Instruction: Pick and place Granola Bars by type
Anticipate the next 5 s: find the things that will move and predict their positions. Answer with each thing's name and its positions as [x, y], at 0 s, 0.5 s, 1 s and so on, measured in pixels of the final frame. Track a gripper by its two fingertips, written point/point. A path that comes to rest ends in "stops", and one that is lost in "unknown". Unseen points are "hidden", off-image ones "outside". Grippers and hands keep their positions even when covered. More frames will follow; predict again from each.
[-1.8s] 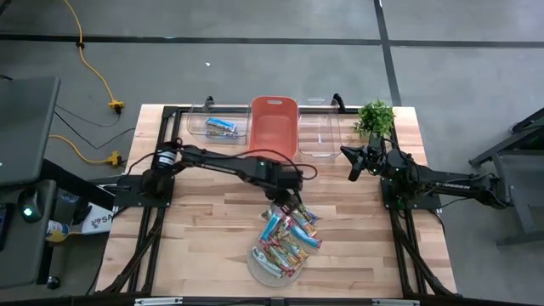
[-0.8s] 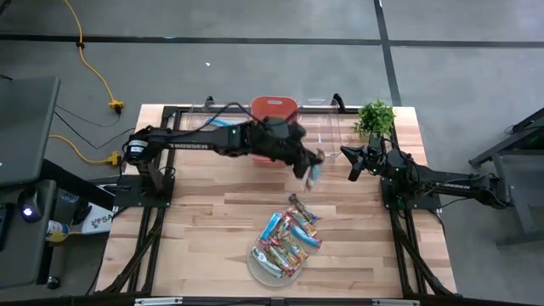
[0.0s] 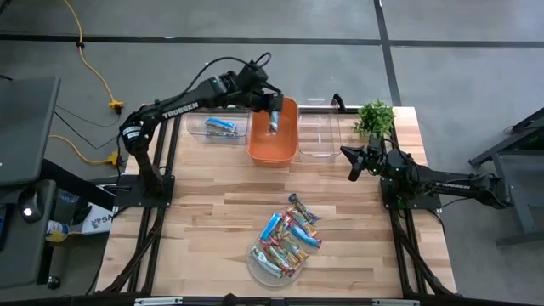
brown granola bar: [274, 118] [269, 132] stops
robot's left gripper: [272, 106]/[277, 106] [269, 120]/[273, 121] [268, 122]/[272, 122] [268, 123]/[277, 125] [262, 123]/[266, 126] [250, 159]/[252, 162] [254, 194]/[256, 196] [267, 216]/[269, 218] [266, 219]/[274, 227] [266, 220]/[274, 228] [266, 223]/[274, 231]

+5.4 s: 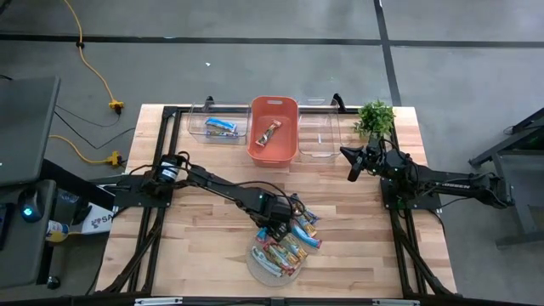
blue granola bar: [269, 225] [272, 220] [276, 214] [288, 192] [305, 158] [313, 122] [313, 110] [317, 120] [312, 129] [308, 138] [307, 138]
robot's left gripper: [264, 224]/[271, 231] [264, 227]/[267, 229] [264, 214]/[267, 216] [306, 223]/[305, 226] [322, 191]/[321, 193] [318, 116]/[320, 117] [318, 108]/[320, 108] [323, 116]/[325, 116] [316, 123]/[320, 123] [316, 125]/[324, 126] [321, 118]/[326, 120]

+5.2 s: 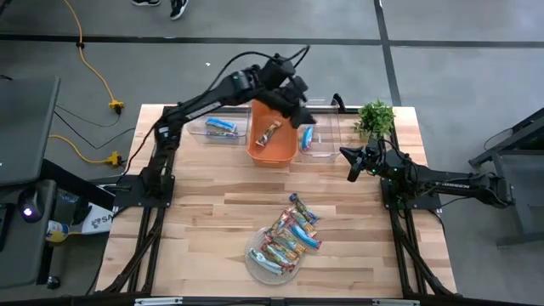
robot's left gripper: [312, 120]/[315, 124] [279, 152]/[282, 161] [270, 176]/[278, 184] [264, 197]/[271, 204] [271, 212]/[278, 220] [274, 223]/[280, 230] [275, 220]/[281, 228] [276, 224]/[281, 231] [275, 222]/[280, 229] stops

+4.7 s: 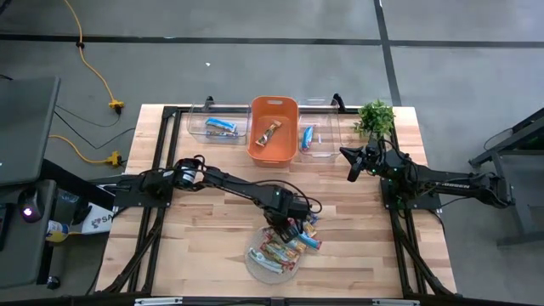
blue and pink granola bar: [279, 225] [279, 221] [288, 210] [319, 190] [339, 166] [338, 138] [336, 110] [328, 112] [318, 120] [312, 127] [312, 131]
robot's left gripper: [276, 224]/[279, 227] [272, 221]/[274, 224] [285, 208]/[287, 212] [322, 196]/[323, 200] [347, 158]/[348, 160] [350, 116]/[351, 115] [340, 108]/[342, 106] [325, 114]/[328, 113] [314, 120]/[317, 120] [311, 124]/[314, 123] [310, 128]/[313, 127]

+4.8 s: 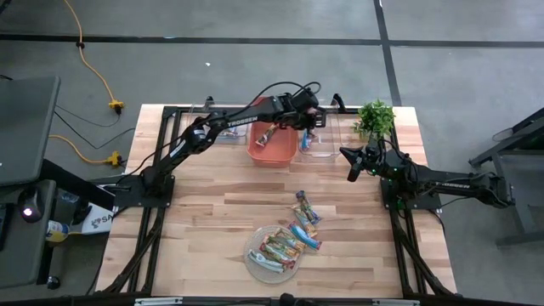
blue and pink granola bar: [312, 130] [312, 133] [315, 134] [322, 142] stops
robot's left gripper: [310, 125]/[313, 124] [311, 129]/[314, 129] [311, 129]/[316, 129] [313, 125]/[323, 126] [322, 124]/[324, 124] [323, 99]/[324, 99] [316, 104]/[316, 104] [255, 157]/[255, 157] [235, 208]/[235, 208] [246, 246]/[246, 246] [248, 262]/[248, 262]

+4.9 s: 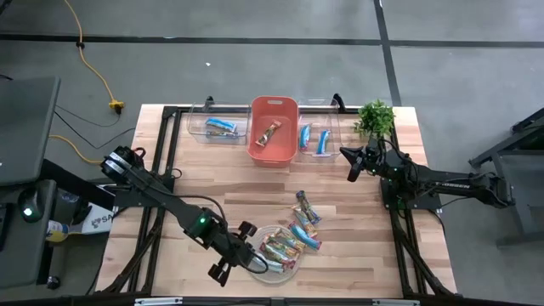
white and light blue granola bar: [265, 261] [265, 261] [265, 261] [265, 261] [265, 261] [266, 261] [266, 260] [269, 258] [286, 263] [314, 241] [323, 179]
robot's left gripper: [247, 262]/[247, 262] [256, 261]/[253, 265] [263, 253]/[256, 265] [267, 254]/[259, 264] [267, 256]/[259, 267] [265, 257]/[259, 266] [264, 259]/[261, 262] [267, 254]/[264, 258] [281, 257]/[278, 261] [307, 239]/[305, 244] [317, 182]/[316, 187]

